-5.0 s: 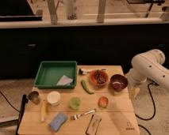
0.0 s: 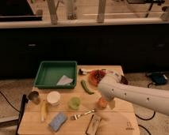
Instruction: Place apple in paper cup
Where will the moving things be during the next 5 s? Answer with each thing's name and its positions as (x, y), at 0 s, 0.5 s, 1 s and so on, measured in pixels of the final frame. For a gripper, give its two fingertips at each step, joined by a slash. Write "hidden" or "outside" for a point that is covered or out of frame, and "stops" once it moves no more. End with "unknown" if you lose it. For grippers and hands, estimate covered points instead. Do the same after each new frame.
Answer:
robot's right gripper: (111, 108)/(99, 93) (110, 108)/(98, 93) (108, 107)/(99, 95) (105, 101)/(103, 98) (106, 103)/(102, 97) (109, 108)/(99, 93) (108, 107)/(100, 95) (105, 101)/(103, 99) (106, 104)/(102, 98) (109, 109)/(99, 94) (108, 109)/(99, 95)

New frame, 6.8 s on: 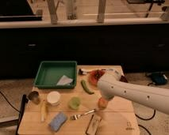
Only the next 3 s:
robot's right gripper: (110, 109)/(100, 92) (109, 109)/(99, 93) (107, 109)/(98, 96) (105, 105)/(102, 101) (104, 104)/(103, 103) (104, 102)/(104, 101) (104, 100)/(103, 99)

